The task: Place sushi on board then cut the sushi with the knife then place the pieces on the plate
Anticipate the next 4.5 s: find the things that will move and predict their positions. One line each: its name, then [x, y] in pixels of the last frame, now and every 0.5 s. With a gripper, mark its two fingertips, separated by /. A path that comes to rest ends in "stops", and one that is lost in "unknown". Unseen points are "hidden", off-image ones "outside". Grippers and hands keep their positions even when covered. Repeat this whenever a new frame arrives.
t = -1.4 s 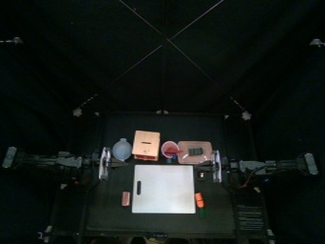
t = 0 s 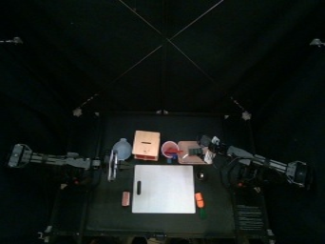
dark green sushi roll: [196, 151] [196, 151] [196, 151] [196, 151] [196, 151] [194, 151] [193, 156] [190, 166] [180, 172] [171, 178]
robot's right gripper: [198, 155]/[203, 145] [200, 155]/[202, 144] [199, 156]/[200, 145] [198, 158]/[199, 148] [197, 157]/[198, 149] [195, 154]/[198, 147] [193, 159]/[199, 154] [189, 171]/[197, 168] [178, 177]/[186, 175] [167, 183]/[176, 183]

